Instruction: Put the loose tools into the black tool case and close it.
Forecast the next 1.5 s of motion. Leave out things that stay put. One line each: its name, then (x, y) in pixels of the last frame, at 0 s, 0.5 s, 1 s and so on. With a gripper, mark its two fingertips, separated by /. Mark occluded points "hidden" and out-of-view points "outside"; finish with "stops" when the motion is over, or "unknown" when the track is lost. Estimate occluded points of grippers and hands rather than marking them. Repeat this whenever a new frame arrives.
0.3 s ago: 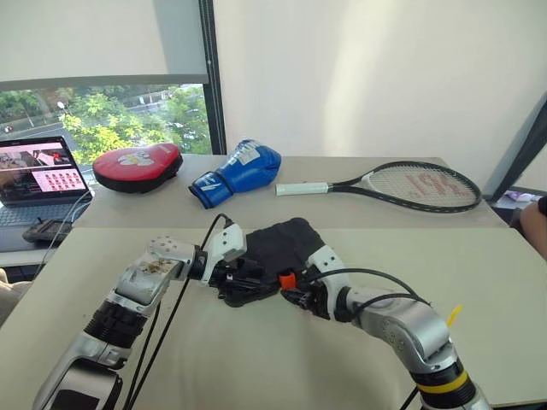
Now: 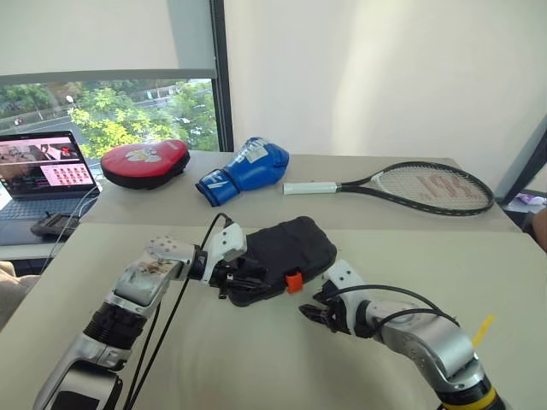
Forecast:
right gripper: (299, 307)/(314, 296) (288, 287)/(299, 274) (288, 283)/(296, 270) (289, 281)/(296, 274)

